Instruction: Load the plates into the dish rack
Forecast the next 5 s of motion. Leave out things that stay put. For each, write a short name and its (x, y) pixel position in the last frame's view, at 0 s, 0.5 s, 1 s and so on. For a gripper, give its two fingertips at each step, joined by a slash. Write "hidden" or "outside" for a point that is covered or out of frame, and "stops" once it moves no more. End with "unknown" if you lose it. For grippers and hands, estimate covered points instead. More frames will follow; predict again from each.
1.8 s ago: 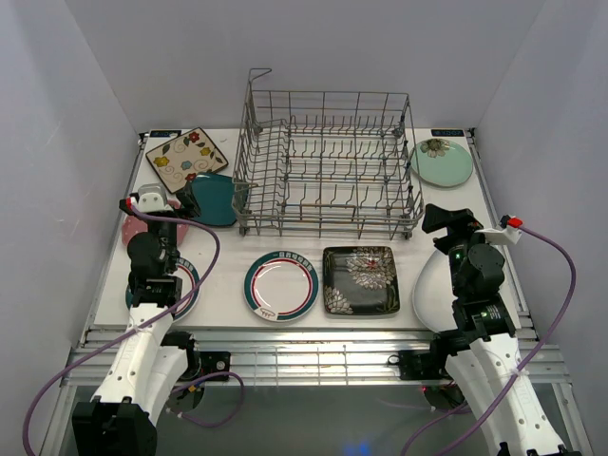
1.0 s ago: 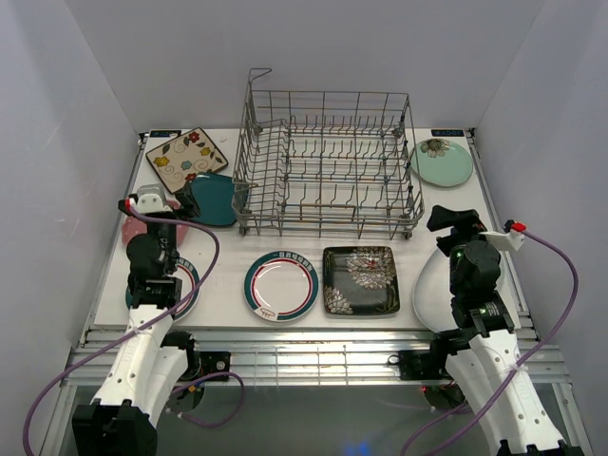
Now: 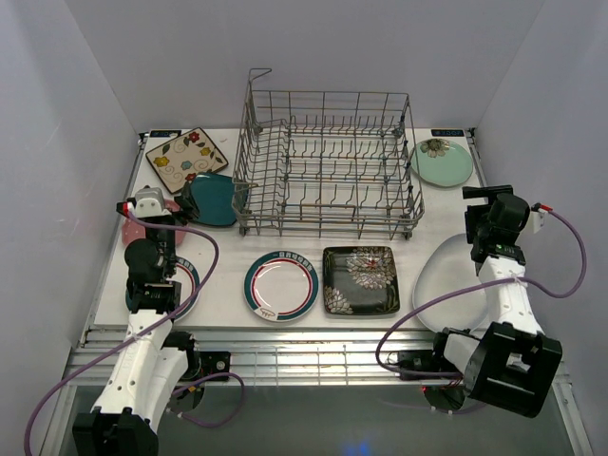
mint green flower plate: (442, 162) (442, 162) (442, 162) (442, 162) (442, 162) (442, 162) (440, 160) (440, 161) (445, 162) (453, 154) (457, 138)
robot's right gripper: (465, 188)/(467, 218) (462, 166)/(464, 193) (454, 169)/(457, 194) (451, 171)/(454, 190) (448, 173)/(451, 190) (447, 171)/(448, 185) (446, 180)/(446, 182) (446, 181)/(446, 182) (455, 182)/(455, 183) (465, 171)/(465, 171) (466, 151)/(466, 151)

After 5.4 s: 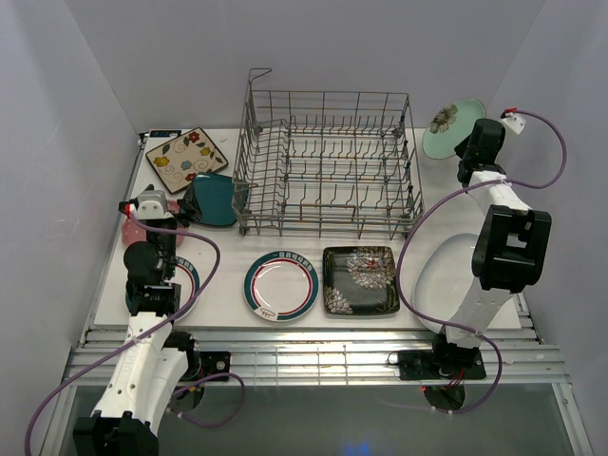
mint green flower plate: (454, 129) (450, 108) (439, 95) (423, 90) (413, 95) (409, 103) (403, 110) (397, 116) (391, 121) (386, 126) (386, 127)
robot's right gripper: (468, 143)/(469, 143) (466, 122)/(467, 122) (457, 106)/(457, 106) (443, 99)/(443, 100) (429, 99)/(430, 99) (425, 105)/(425, 106) (417, 111)/(417, 111) (411, 116)/(411, 116) (403, 118)/(404, 118) (396, 126)/(397, 126) (396, 126)/(397, 126)

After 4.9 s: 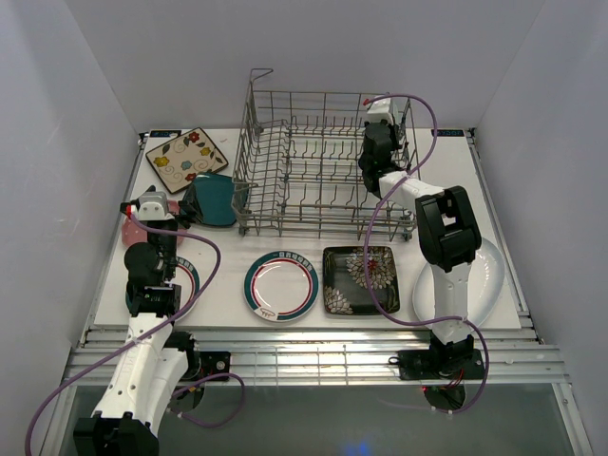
robot's right gripper: (396, 126)/(396, 126) (400, 127)/(404, 127) (398, 129)/(410, 130) (400, 115)/(421, 120) (404, 126)/(431, 138) (423, 164)/(448, 185) (432, 213)/(452, 238) (439, 233)/(455, 262) (441, 236)/(454, 258) (443, 237)/(450, 249) (443, 237)/(449, 245)

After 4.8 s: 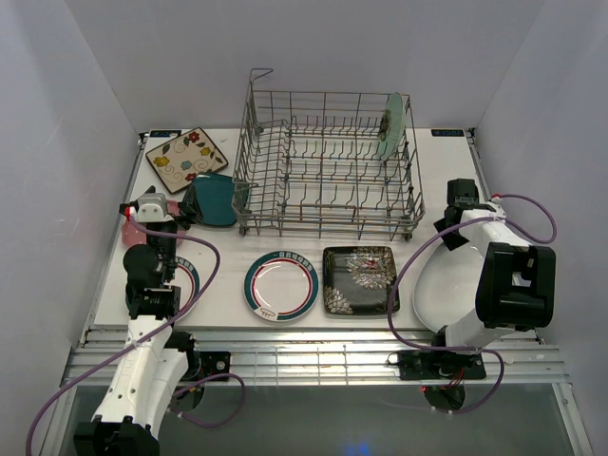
white oval plate: (459, 283) (457, 283) (453, 278) (450, 260) (450, 256) stops
robot's right gripper: (443, 235)/(449, 245) (446, 239)/(448, 242) (446, 234)/(448, 236) (446, 219)/(447, 220) (445, 188)/(445, 188) (452, 190)/(457, 195) (454, 226)/(462, 237) (460, 254)/(470, 272) (466, 269)/(477, 291) (458, 278)/(471, 300) (451, 273)/(464, 295)

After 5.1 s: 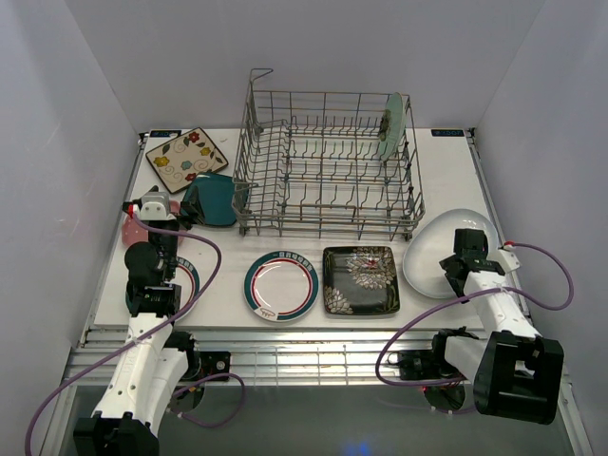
white oval plate: (450, 254) (450, 251) (452, 238) (457, 226) (461, 219) stops
robot's left gripper: (158, 185)/(195, 185) (158, 185)/(195, 185) (157, 185)/(194, 185) (159, 186)/(195, 187) (157, 186)/(194, 186) (167, 186)/(203, 190) (172, 183)/(208, 190) (174, 184)/(210, 192) stops
robot's right gripper: (451, 271)/(463, 293) (450, 270)/(464, 289) (456, 250)/(472, 270) (455, 238)/(471, 256) (453, 232)/(470, 250) (455, 227)/(473, 248) (454, 240)/(471, 263) (456, 239)/(471, 263) (460, 238)/(472, 260) (464, 245)/(467, 251) (468, 243)/(468, 244)

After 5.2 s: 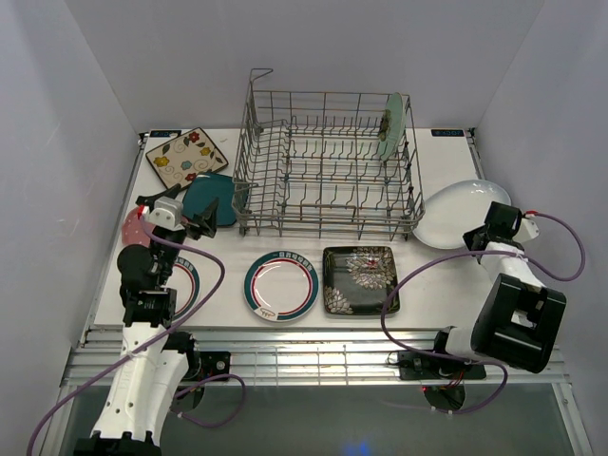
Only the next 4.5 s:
white oval plate: (462, 215) (465, 220) (463, 227) (461, 238) (461, 246) (461, 252) (461, 256) (462, 259) (463, 260) (467, 257)
robot's left gripper: (181, 184)/(217, 196) (223, 182)/(248, 210) (309, 209)/(318, 246) (358, 233)/(355, 271) (395, 252)/(385, 288) (421, 263)/(409, 295) (435, 268)/(426, 296) (437, 281)/(432, 294) (436, 288)/(435, 290) (443, 288)/(442, 289)
robot's right gripper: (471, 242)/(472, 243) (478, 245)/(478, 246) (480, 251)/(480, 251) (481, 263)/(481, 263) (481, 268)/(481, 268) (484, 276)/(484, 276) (484, 281)/(484, 281) (485, 281)/(485, 281) (485, 282)/(485, 282) (491, 278)/(492, 278)

